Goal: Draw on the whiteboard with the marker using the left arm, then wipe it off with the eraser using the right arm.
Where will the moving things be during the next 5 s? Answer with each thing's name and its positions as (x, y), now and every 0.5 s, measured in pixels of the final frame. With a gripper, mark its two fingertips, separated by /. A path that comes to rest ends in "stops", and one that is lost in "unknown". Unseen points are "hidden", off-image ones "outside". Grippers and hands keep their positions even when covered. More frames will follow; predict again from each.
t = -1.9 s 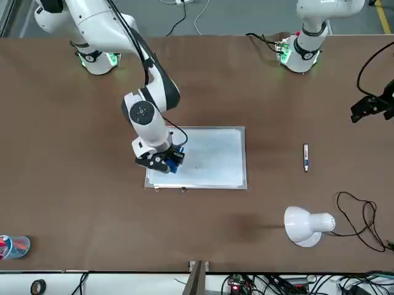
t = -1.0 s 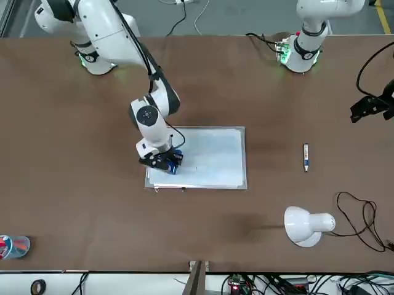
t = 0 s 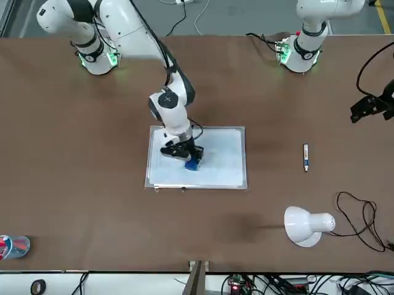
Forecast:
blue eraser: (194, 159) (203, 157) (204, 157) (196, 156) (176, 154) (148, 151) (119, 148) (104, 146) (94, 147) (79, 147) (64, 146)
left gripper: (187, 158)/(201, 159) (196, 155)/(210, 157) (198, 155)/(211, 157) (190, 156)/(203, 157) (170, 155)/(183, 155) (141, 153)/(155, 152) (112, 150)/(126, 148) (97, 148)/(111, 146) (87, 149)/(101, 146) (72, 148)/(86, 146) (58, 145)/(72, 144)

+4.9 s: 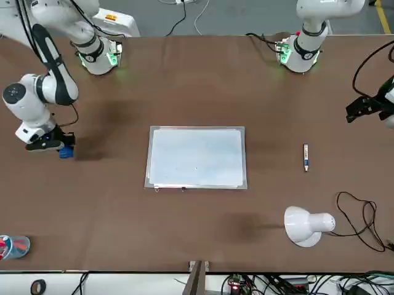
blue eraser: (67, 146) (55, 144) (54, 144) (55, 144) stops
left gripper: (60, 146)/(74, 144) (49, 144)/(62, 144) (47, 143)/(61, 143) (48, 144)/(62, 144) (48, 144)/(62, 144) (47, 144)/(63, 144) (46, 144)/(64, 144) (45, 144)/(65, 145) (43, 149)/(66, 149) (41, 156)/(69, 155) (33, 165)/(70, 160)

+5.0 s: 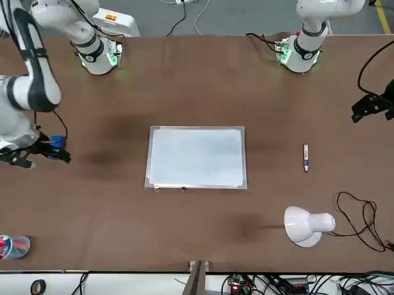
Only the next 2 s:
left gripper: (33, 165)/(70, 160) (5, 166)/(46, 158) (0, 160)/(28, 153) outside outside

